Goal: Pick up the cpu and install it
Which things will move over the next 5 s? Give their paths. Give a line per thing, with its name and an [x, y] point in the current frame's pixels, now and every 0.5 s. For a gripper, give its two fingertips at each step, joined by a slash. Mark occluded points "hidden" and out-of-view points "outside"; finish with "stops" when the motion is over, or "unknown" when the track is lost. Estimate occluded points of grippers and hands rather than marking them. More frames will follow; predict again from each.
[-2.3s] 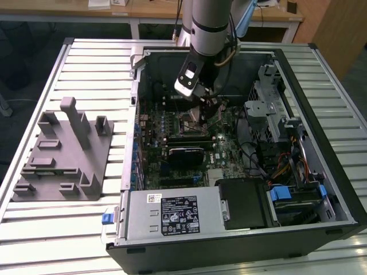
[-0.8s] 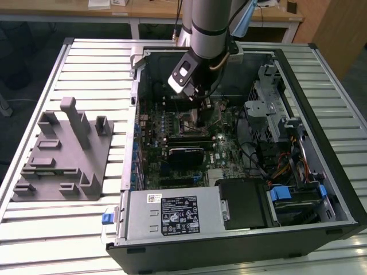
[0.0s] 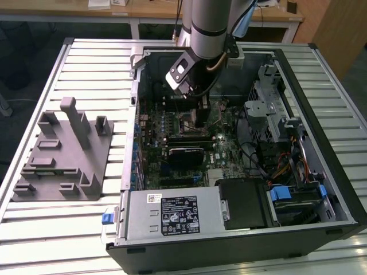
robot gripper: [199, 125]/[197, 111] [199, 126]/[198, 111] [199, 127]/[198, 112] [199, 127]/[197, 112] [197, 127]/[196, 112] [197, 126]/[195, 111] [196, 125]/[194, 110] [195, 125]/[194, 110] [194, 126]/[192, 111] stops

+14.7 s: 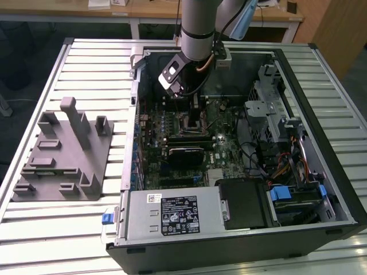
robot gripper: [192, 126]/[192, 111] [192, 124]/[192, 113] [192, 123]/[192, 115] [192, 121]/[192, 116] [192, 121]/[192, 118] [192, 122]/[192, 119] stops

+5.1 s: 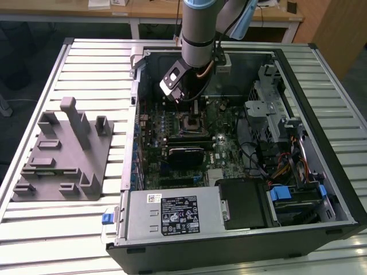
robot gripper: [192, 124]/[192, 121] [193, 119]/[193, 116] [193, 114]/[193, 111] [194, 110]/[194, 107] [194, 108]/[194, 105] [194, 107]/[194, 104] [195, 104]/[195, 101] [195, 97]/[195, 95] [195, 97]/[195, 95] [195, 97]/[195, 94] [196, 93]/[196, 91]

